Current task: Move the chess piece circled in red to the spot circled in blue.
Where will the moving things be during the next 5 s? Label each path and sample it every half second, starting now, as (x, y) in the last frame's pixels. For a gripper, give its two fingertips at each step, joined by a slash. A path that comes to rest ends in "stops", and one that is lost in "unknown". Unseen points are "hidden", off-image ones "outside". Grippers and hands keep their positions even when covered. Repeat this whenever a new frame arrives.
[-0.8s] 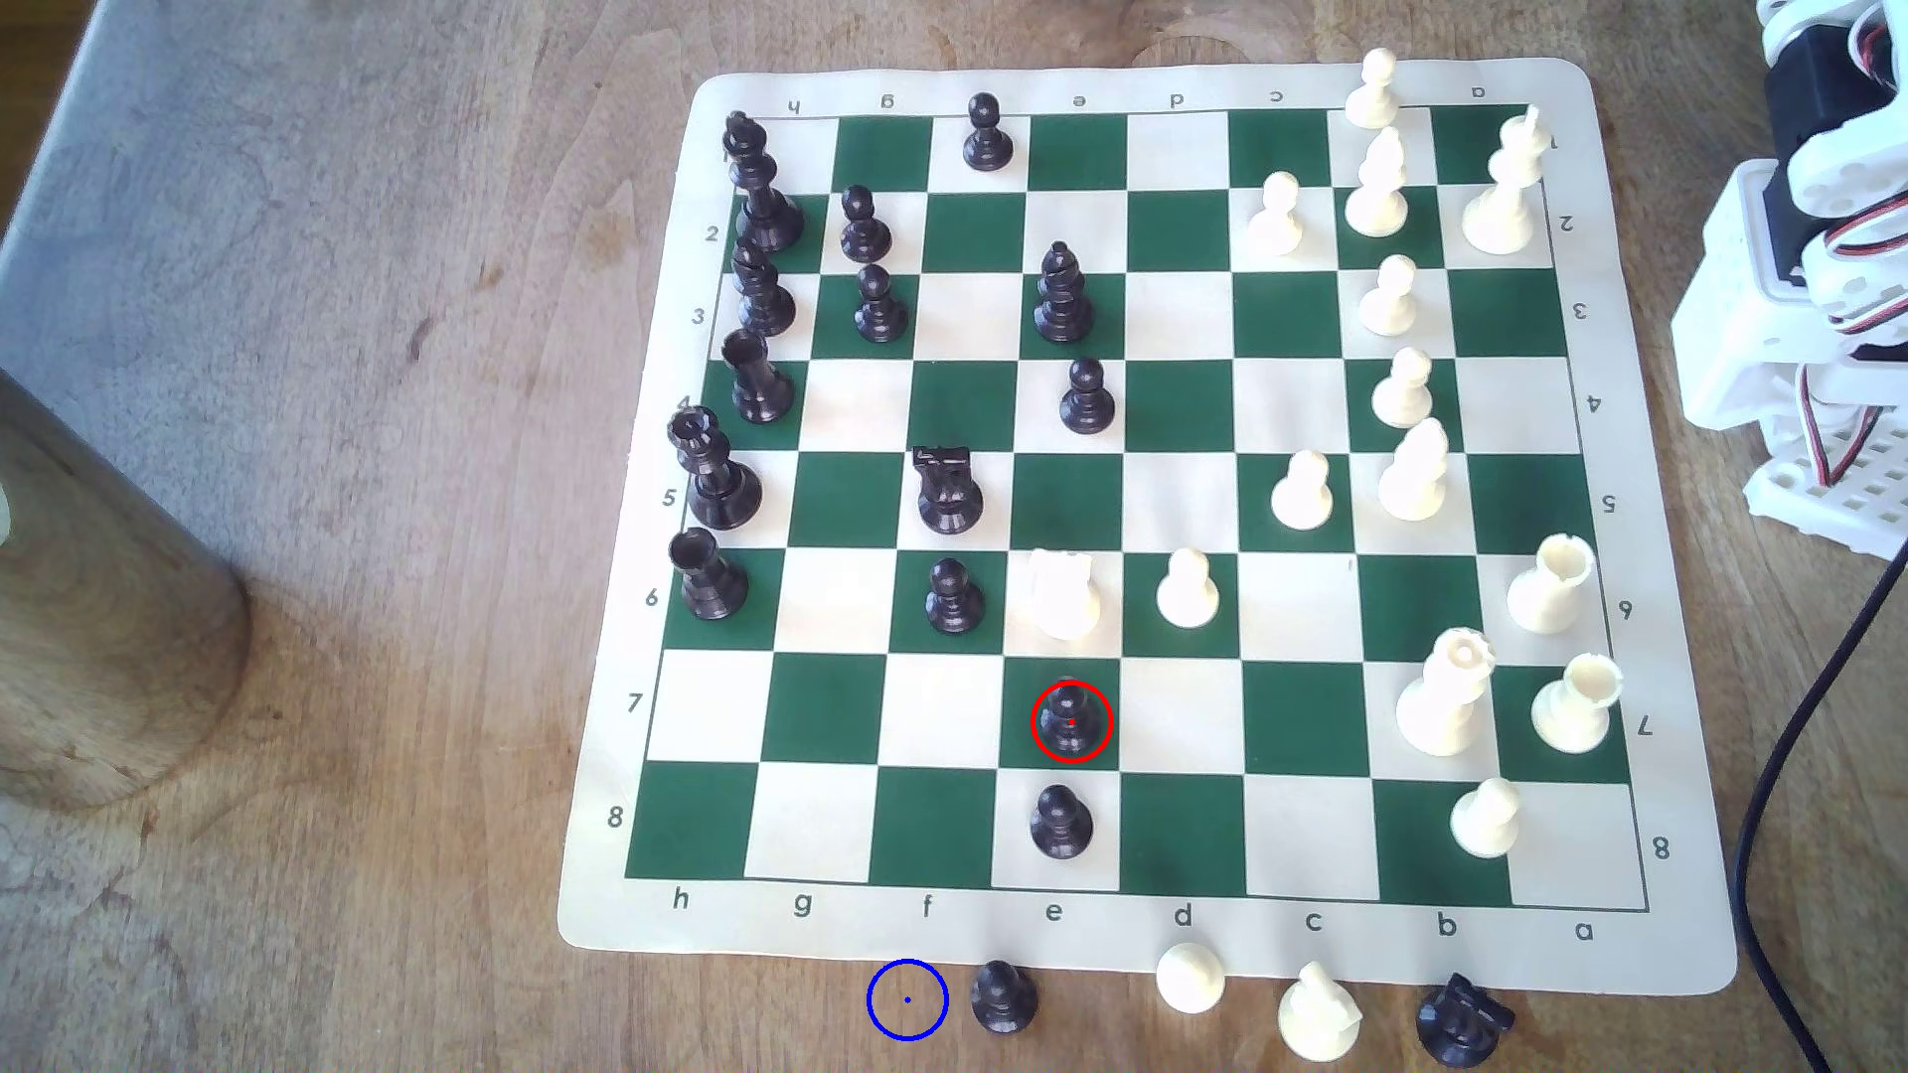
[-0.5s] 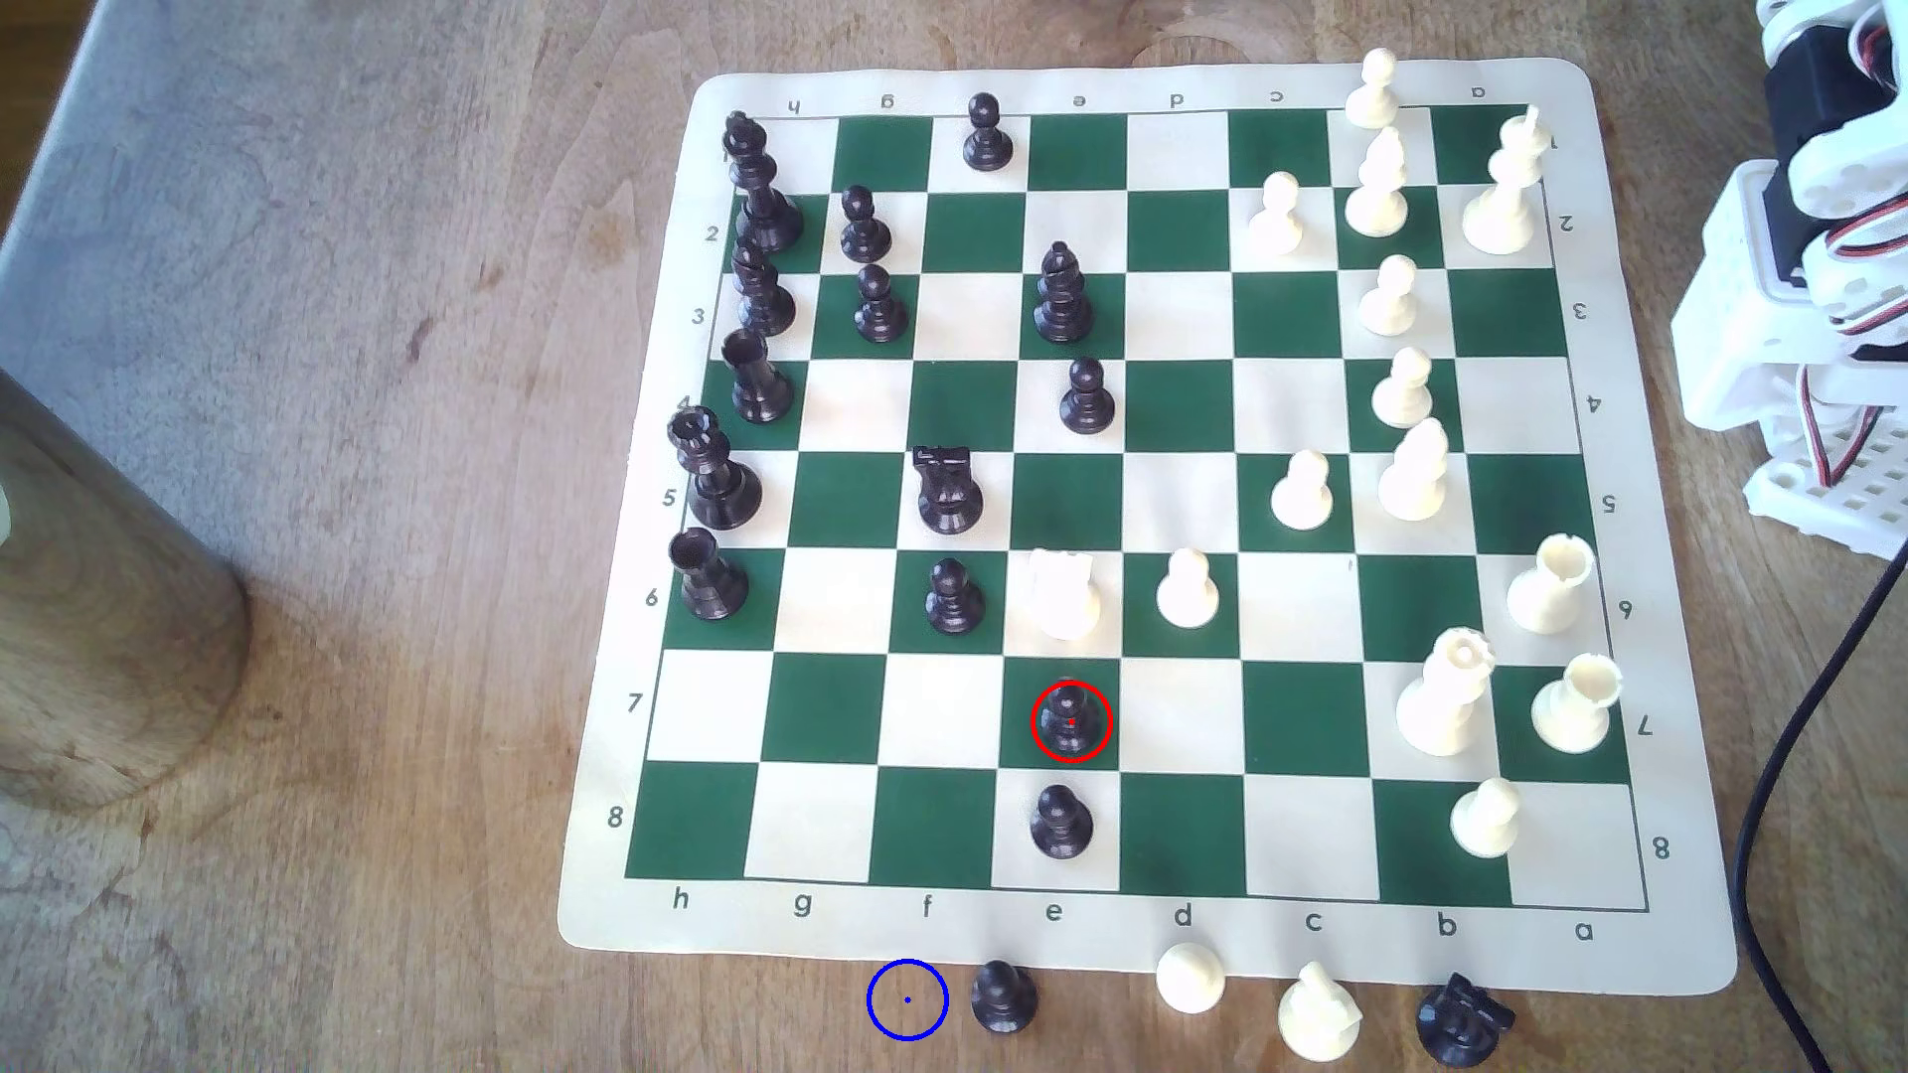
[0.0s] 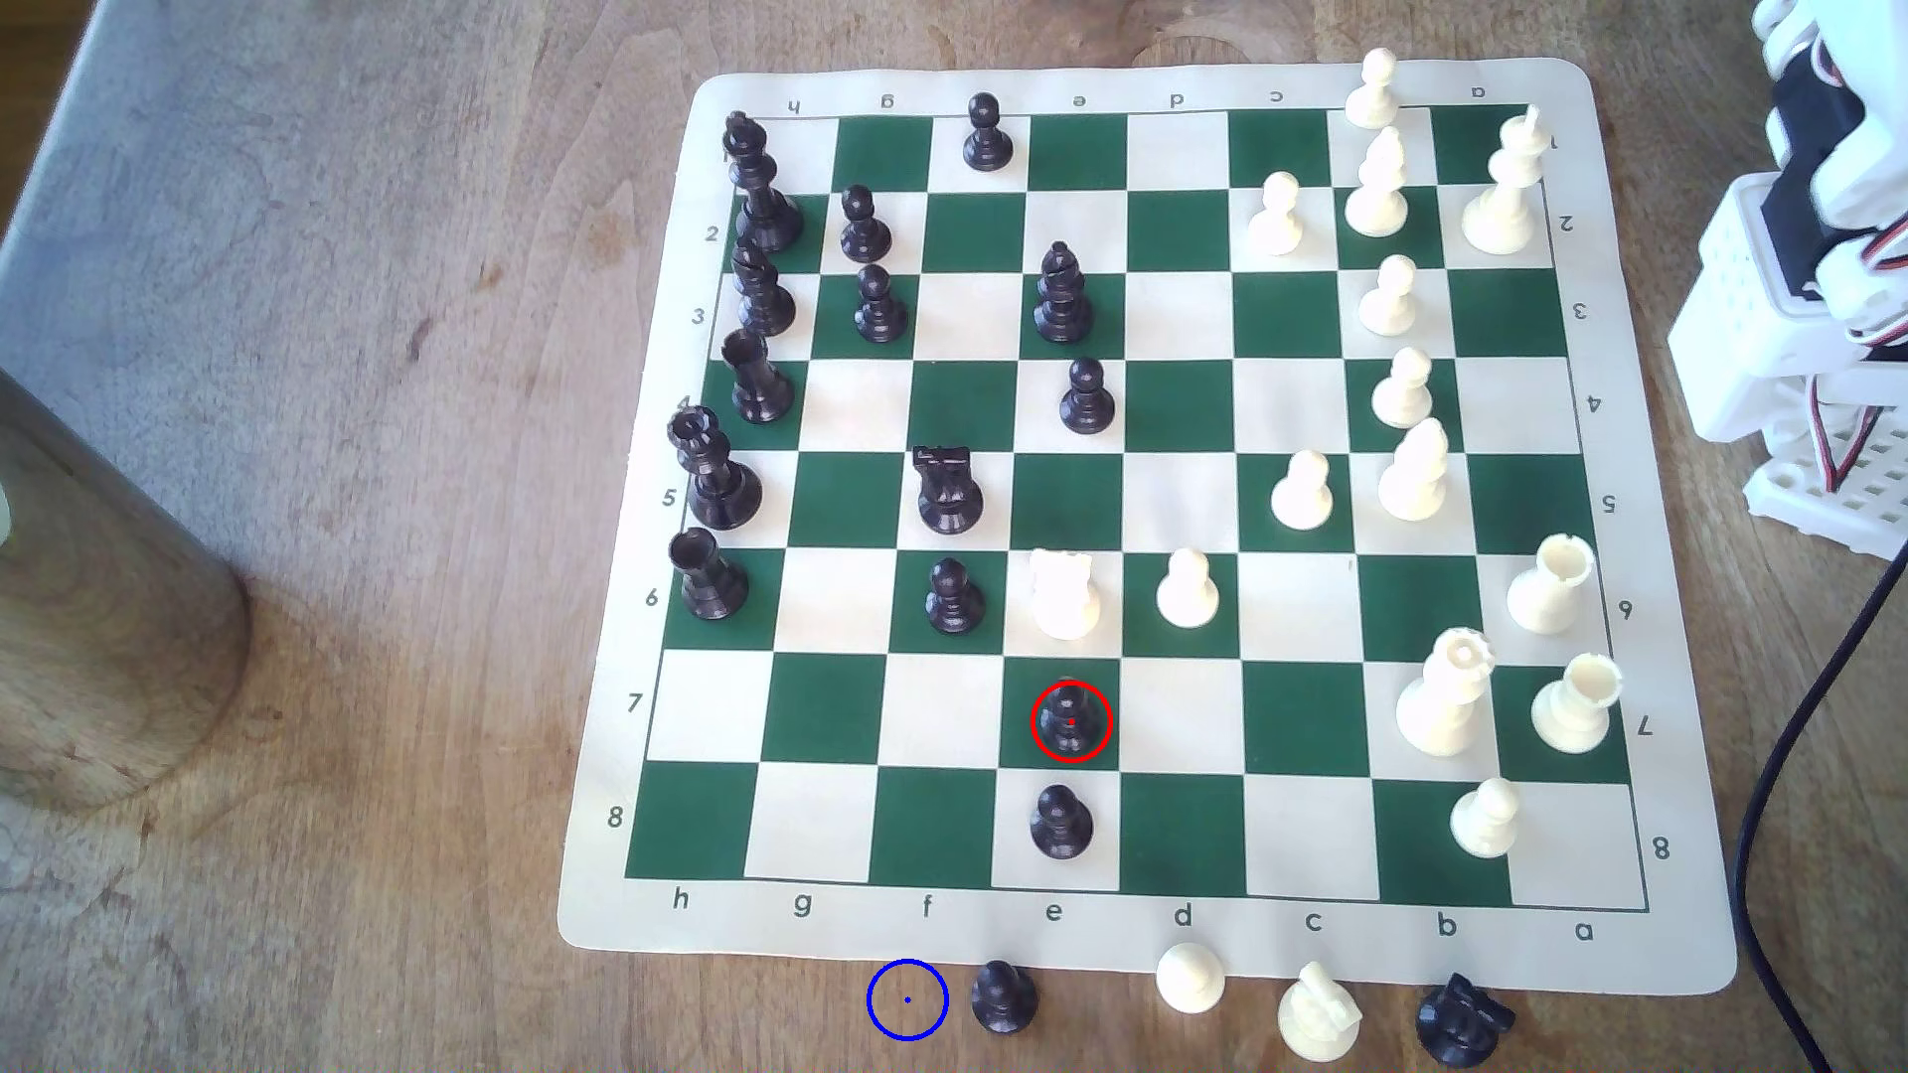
black pawn: (1070, 718) (1070, 718) (1070, 718) (1070, 718) (1070, 718) (1070, 718) (1070, 718) (1047, 755) (990, 848) (933, 941) (902, 967)
gripper: outside outside (1270, 255)/(1270, 255) (1172, 495)/(1169, 503) (1096, 593)/(1077, 639) (1053, 667)/(1038, 709) (1051, 691)/(1038, 730) (1058, 692)/(1053, 711) (963, 682)/(958, 702) (916, 896)/(914, 918) (909, 954)/(908, 975)

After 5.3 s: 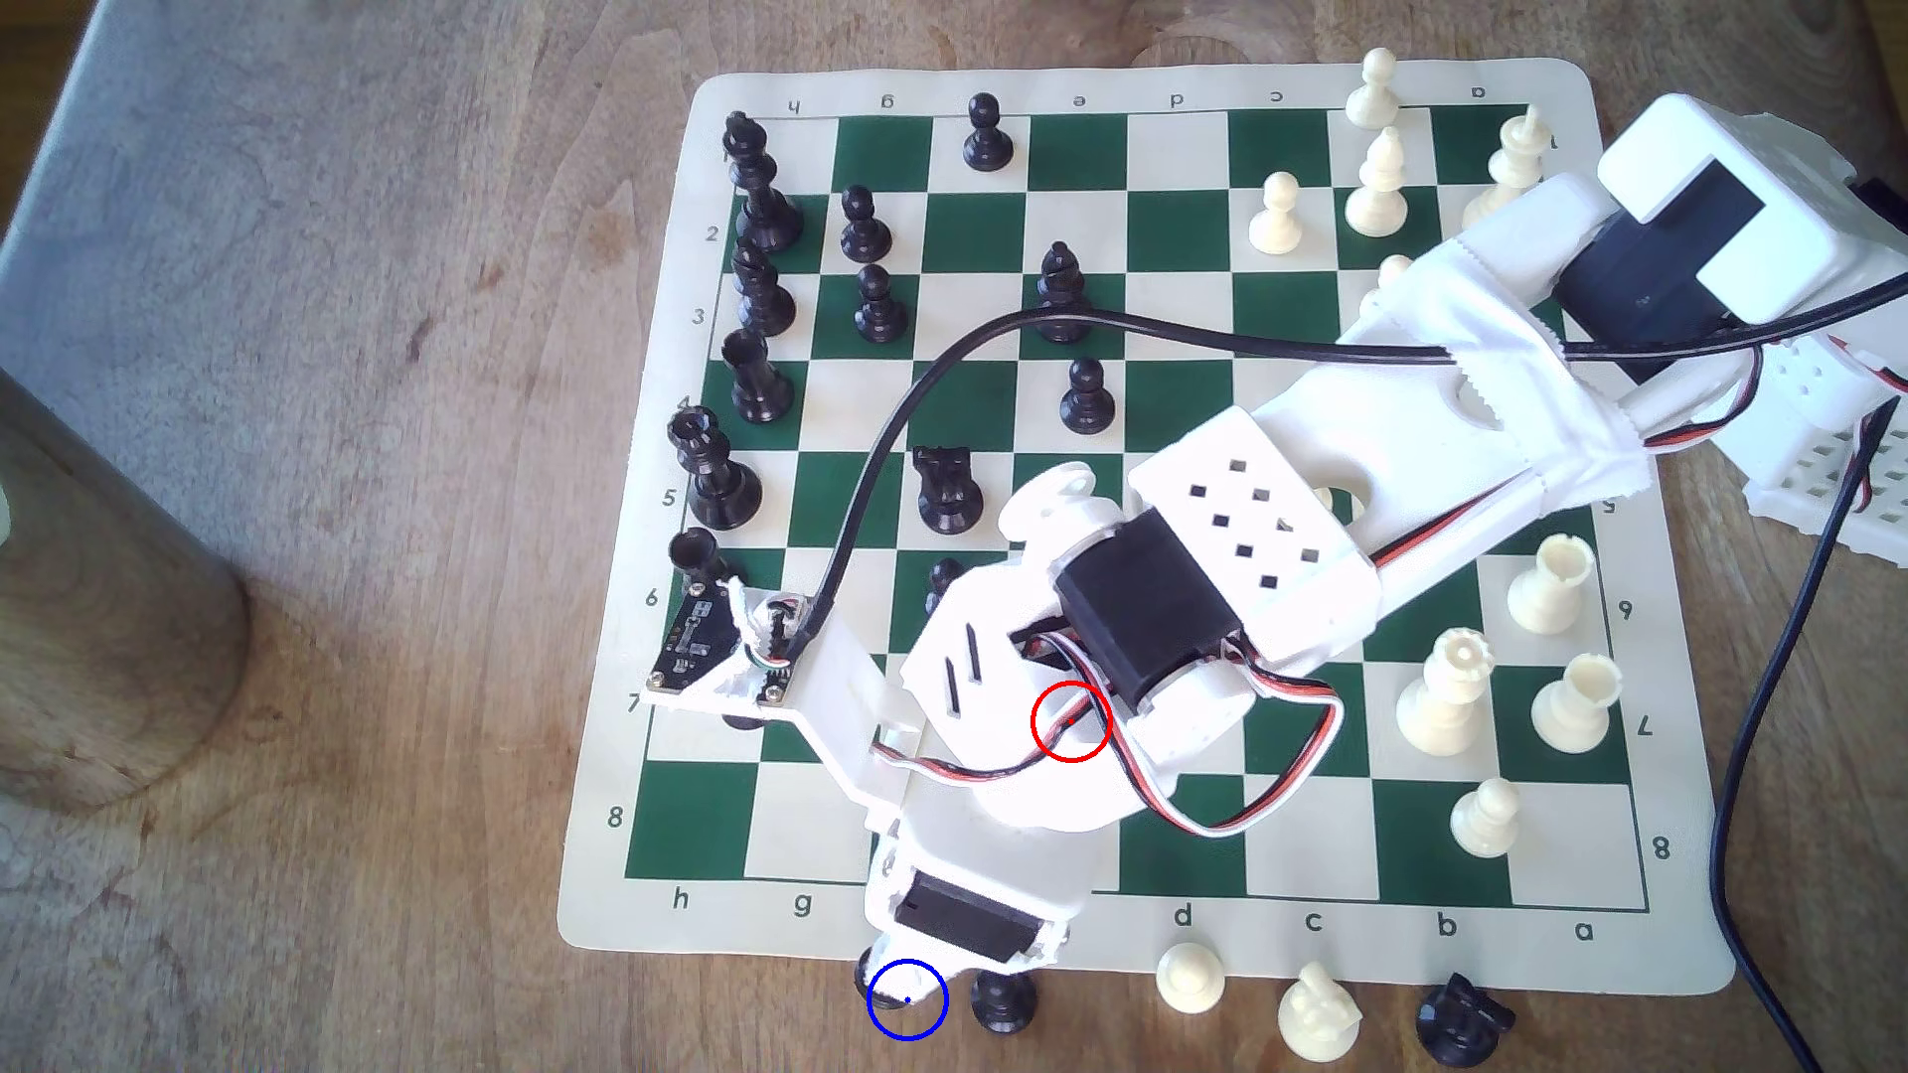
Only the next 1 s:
gripper: (879, 945)/(877, 967) (894, 947)/(893, 968) (913, 941)/(907, 1031)

